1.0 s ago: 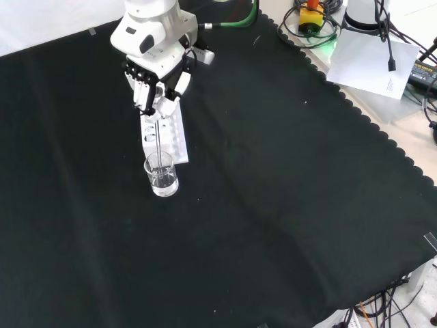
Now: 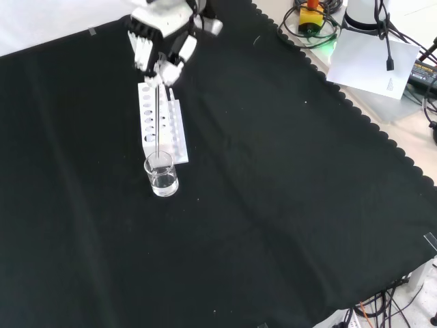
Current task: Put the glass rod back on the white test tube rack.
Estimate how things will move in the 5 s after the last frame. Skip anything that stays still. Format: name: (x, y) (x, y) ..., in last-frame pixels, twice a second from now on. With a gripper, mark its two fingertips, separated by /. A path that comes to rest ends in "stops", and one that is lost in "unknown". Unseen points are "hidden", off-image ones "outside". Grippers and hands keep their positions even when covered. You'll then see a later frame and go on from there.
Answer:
glass rod: (157, 117) (151, 80) (144, 44) (148, 25) (159, 28) (160, 44) (159, 58) (160, 67) (159, 74) (156, 82) (157, 83)
white robot gripper: (152, 83)/(164, 81) (146, 44)/(158, 44) (141, 4)/(152, 6) outside outside (154, 9)/(166, 10) (151, 24)/(163, 24) (152, 33)/(164, 33) (152, 42)/(163, 41) (147, 54)/(158, 52) (147, 56)/(158, 54)

